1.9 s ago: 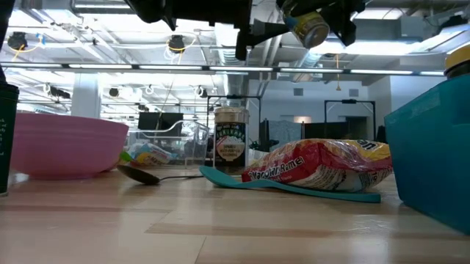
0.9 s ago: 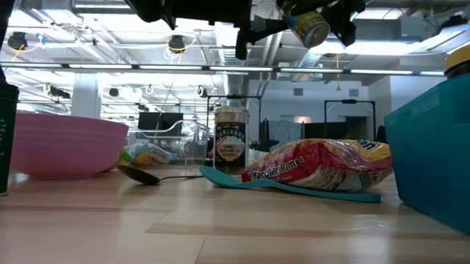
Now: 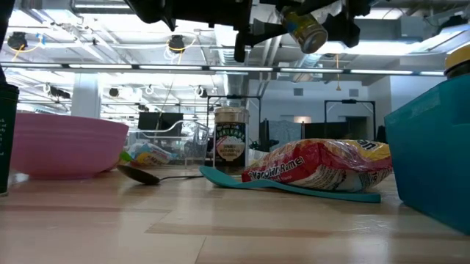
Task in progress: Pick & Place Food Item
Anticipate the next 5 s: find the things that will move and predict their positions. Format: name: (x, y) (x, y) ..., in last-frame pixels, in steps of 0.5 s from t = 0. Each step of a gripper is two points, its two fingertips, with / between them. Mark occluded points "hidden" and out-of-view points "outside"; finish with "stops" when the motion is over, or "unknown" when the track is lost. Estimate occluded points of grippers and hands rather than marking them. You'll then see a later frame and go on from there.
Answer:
yellow-labeled spice jar: (303, 29) (297, 45) (288, 67) (292, 59) (296, 51) (298, 45) stops
robot's left gripper: (292, 27)/(299, 6) (289, 43)/(297, 23) (283, 57)/(293, 43) (287, 52)/(296, 37) (293, 42)/(301, 24) (295, 38)/(302, 19) stops
robot's right gripper: (298, 16)/(303, 41) (320, 8)/(323, 34) (320, 5)/(323, 31) (305, 18)/(311, 39) (293, 10)/(297, 32) (289, 7)/(293, 31) (289, 5)/(293, 31) (291, 11)/(294, 32) (291, 12)/(294, 31) (291, 14)/(294, 30) (287, 4)/(292, 28)

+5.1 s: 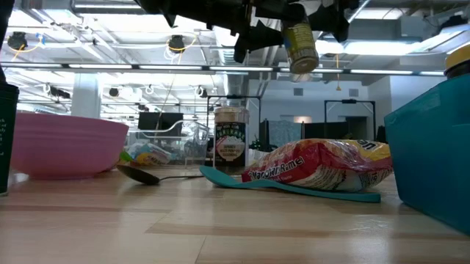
yellow-labeled spice jar: (300, 44) (298, 47) (297, 51) (294, 55) (291, 60) (289, 64) (289, 65) (288, 66) stops
robot's left gripper: (295, 37)/(302, 18) (293, 39)/(301, 21) (292, 44)/(300, 25) (288, 49)/(298, 31) (284, 55)/(294, 39) (282, 60)/(292, 44) (282, 60)/(292, 44) (282, 61)/(292, 44) (280, 64)/(291, 47) stops
robot's right gripper: (287, 4)/(292, 29) (286, 10)/(291, 34) (285, 16)/(291, 36) (288, 11)/(294, 31) (290, 20)/(296, 31) (285, 30)/(290, 40) (283, 30)/(289, 44) (278, 30)/(288, 48) (271, 37)/(278, 51) (271, 36)/(281, 55) (269, 38)/(282, 61)

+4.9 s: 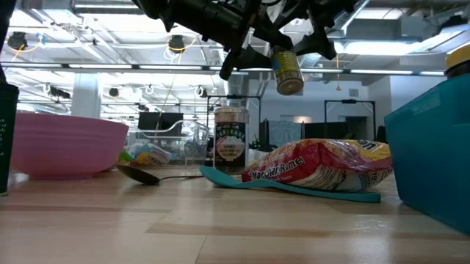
yellow-labeled spice jar: (286, 69) (285, 71) (284, 72) (284, 73) (286, 73) (302, 69) (336, 55) hidden hidden hidden hidden
robot's left gripper: (281, 65)/(291, 48) (280, 67)/(290, 50) (280, 67)/(290, 51) (279, 68)/(290, 51) (280, 69)/(292, 45) (277, 76)/(291, 47) (278, 68)/(290, 39) (279, 65)/(292, 36) (280, 63)/(293, 33) (282, 61)/(294, 30) (284, 55)/(296, 23)
robot's right gripper: (271, 35)/(283, 58) (267, 44)/(280, 66) (269, 47)/(283, 69) (270, 49)/(281, 65) (271, 50)/(281, 66) (285, 47)/(295, 62) (315, 32)/(323, 47) outside/(360, 21) outside outside outside

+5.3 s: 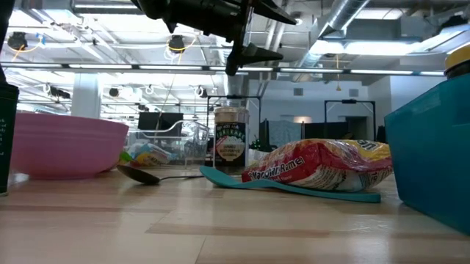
robot's left gripper: (284, 55)/(296, 23) (284, 56)/(296, 22) (284, 56)/(296, 22) (284, 56)/(296, 22) (284, 56)/(296, 22) (283, 57)/(296, 24) (283, 56)/(295, 24) (252, 30)/(262, 1) (222, 27)/(233, 1) (220, 31)/(231, 6) (218, 34)/(229, 9)
robot's right gripper: outside outside outside outside outside outside outside outside/(405, 22) (359, 49)/(384, 67) (334, 109)/(356, 116) (330, 154)/(345, 157)

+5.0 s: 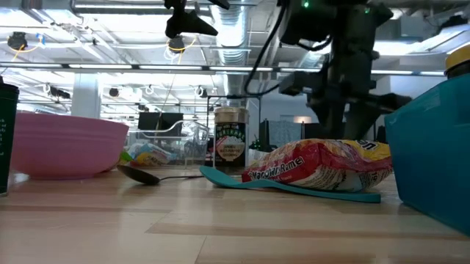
silver metal spoon: hidden hidden hidden hidden hidden hidden hidden hidden (334, 101) (323, 104) (314, 116)
robot's left gripper: (218, 34)/(229, 9) (218, 35)/(229, 11) (217, 36)/(228, 12) (217, 36)/(228, 12) (217, 36)/(228, 12) (217, 36)/(228, 12) (217, 36)/(228, 12) (217, 35)/(229, 11) (218, 35)/(229, 11) (222, 28)/(233, 2) (223, 27)/(234, 1)
robot's right gripper: (330, 154)/(345, 157) (334, 173)/(347, 174) (327, 178)/(341, 179) (329, 178)/(339, 179) (332, 178)/(334, 178) (336, 147)/(336, 147) (331, 105)/(331, 105) (329, 90)/(329, 90) (331, 103)/(331, 103) (317, 101)/(317, 101) (307, 118)/(308, 118)

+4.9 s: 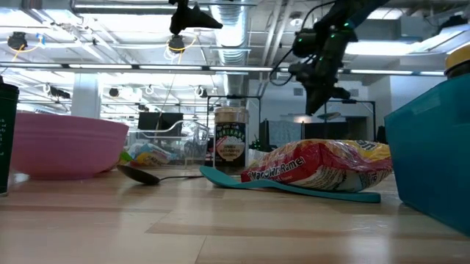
robot's left gripper: (223, 27)/(234, 1) (223, 27)/(234, 1) (223, 27)/(234, 2) (223, 27)/(234, 2) (223, 27)/(234, 1) (223, 27)/(234, 1) (223, 27)/(234, 1) (223, 25)/outside (227, 9)/outside outside outside
robot's right gripper: (309, 115)/(309, 115) (314, 137)/(314, 137) (315, 149)/(316, 150) (314, 148)/(316, 149) (313, 148)/(317, 149) (310, 126)/(314, 127) (316, 82)/(319, 84) (321, 46)/(324, 50) (331, 36)/(333, 39) (339, 18)/(342, 23) (376, 45)/(379, 50)

